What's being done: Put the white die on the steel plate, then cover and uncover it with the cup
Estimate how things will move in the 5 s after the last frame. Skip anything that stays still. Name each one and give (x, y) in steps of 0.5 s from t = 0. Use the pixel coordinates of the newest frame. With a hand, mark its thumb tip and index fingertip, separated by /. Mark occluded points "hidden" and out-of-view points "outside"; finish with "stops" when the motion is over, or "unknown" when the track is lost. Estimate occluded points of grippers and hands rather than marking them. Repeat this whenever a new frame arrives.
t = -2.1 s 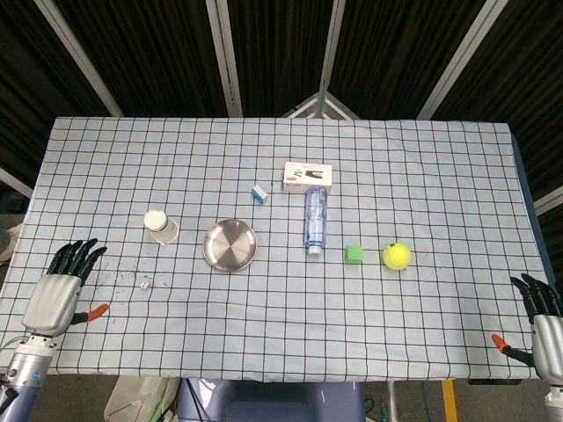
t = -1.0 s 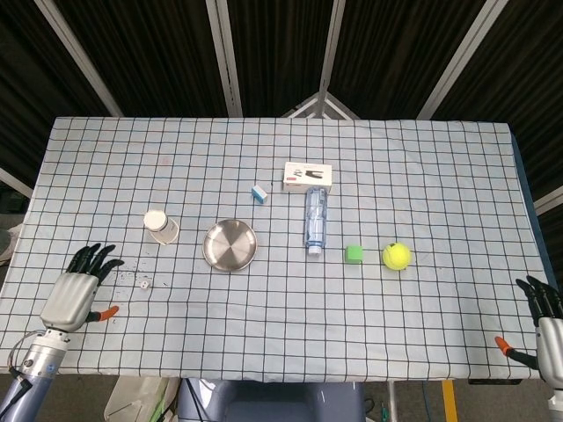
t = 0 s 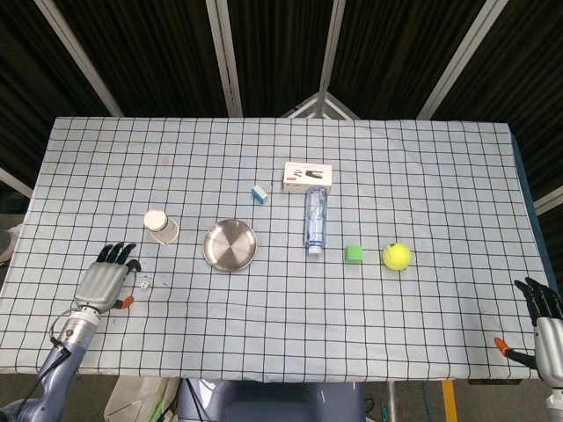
small white die: (144, 285) (144, 285) (144, 285) (142, 288) (141, 292) (143, 291) (160, 286) (195, 272) (217, 256) hidden hidden
left robot hand: (133, 298)/(139, 270) (144, 298)/(151, 271) (144, 298)/(148, 280) (142, 297)/(145, 284) (141, 297)/(143, 286) (143, 296)/(145, 286) (160, 290)/(162, 281) (195, 276)/(199, 267) (219, 255)/(225, 245) (225, 252)/(233, 239) (216, 253)/(227, 224)
right robot hand: (495, 338)/(515, 281) (495, 339)/(515, 282) (495, 339)/(515, 282) (495, 338)/(516, 281) (496, 338)/(517, 281) (496, 338)/(517, 281) (497, 338)/(519, 281) (500, 338)/(523, 282) (500, 338)/(523, 282) (503, 338)/(526, 281) (503, 338)/(528, 281)

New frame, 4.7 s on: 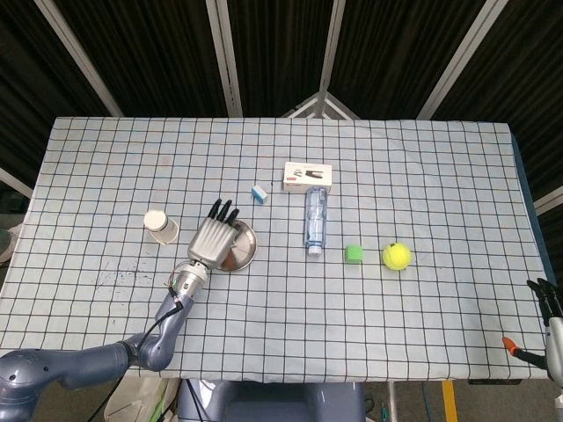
white paper cup: (161, 227) (161, 227) (161, 227) (161, 227) (161, 227) (161, 227) (161, 227) (161, 227) (162, 228) (162, 231) (173, 229)
left robot hand: (227, 254)/(236, 238) (209, 252)/(220, 215) (183, 254)/(193, 201) (159, 256)/(166, 201) (157, 250)/(163, 201) (152, 241)/(157, 206) (154, 235)/(159, 207) (162, 234)/(167, 205) (163, 235)/(168, 210) (163, 236)/(166, 215) (172, 235)/(177, 212)

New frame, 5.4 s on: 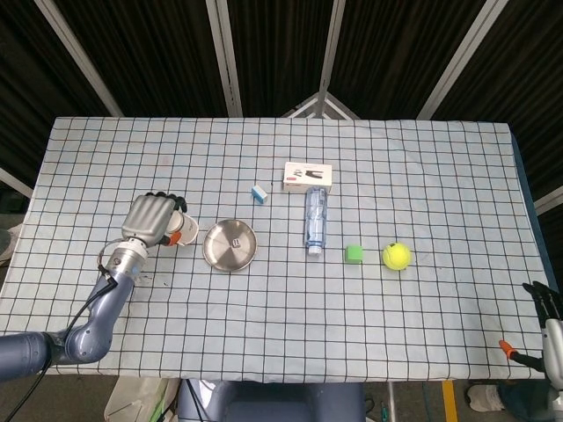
white paper cup: (181, 227) (227, 234) (231, 241) (226, 242) (227, 245) (227, 245) (226, 245) (224, 243) (223, 239) (226, 234) (238, 239)
left robot hand: (179, 234)/(185, 211) (229, 242)/(235, 221) (237, 250)/(243, 231) (229, 253)/(241, 220) (223, 258)/(240, 213) (220, 258)/(236, 218) (218, 255)/(233, 220) (216, 252)/(231, 219) (215, 249)/(229, 216) (218, 244)/(232, 214) (231, 248)/(244, 222)
right robot hand: (501, 341)/(523, 284) (508, 341)/(533, 285) (509, 341)/(536, 285) (508, 341)/(534, 285) stops

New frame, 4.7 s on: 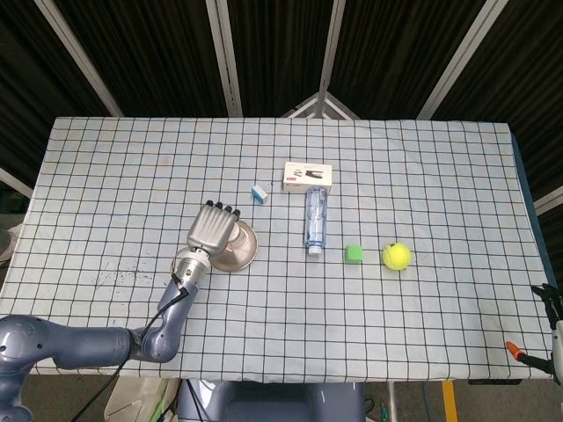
white paper cup: (230, 234) (245, 244) (231, 252) (228, 242) (230, 236) (237, 240) (233, 249) (225, 246) (229, 232) (201, 215) (148, 206)
left robot hand: (223, 244)/(238, 215) (238, 251)/(249, 229) (223, 258)/(231, 234) (221, 249)/(230, 225) (223, 244)/(234, 220) (230, 249)/(240, 226) (225, 256)/(234, 232) (217, 251)/(226, 228) (221, 238)/(229, 215) (193, 224)/(198, 199) (142, 215)/(142, 189)
right robot hand: (507, 343)/(531, 287) (506, 343)/(530, 288) (505, 343)/(529, 288) (504, 343)/(528, 288) (504, 344)/(527, 288) (503, 344)/(526, 288) (502, 344)/(524, 288) (501, 344)/(523, 289) (500, 345)/(522, 289) (498, 345)/(519, 290) (494, 345)/(514, 291)

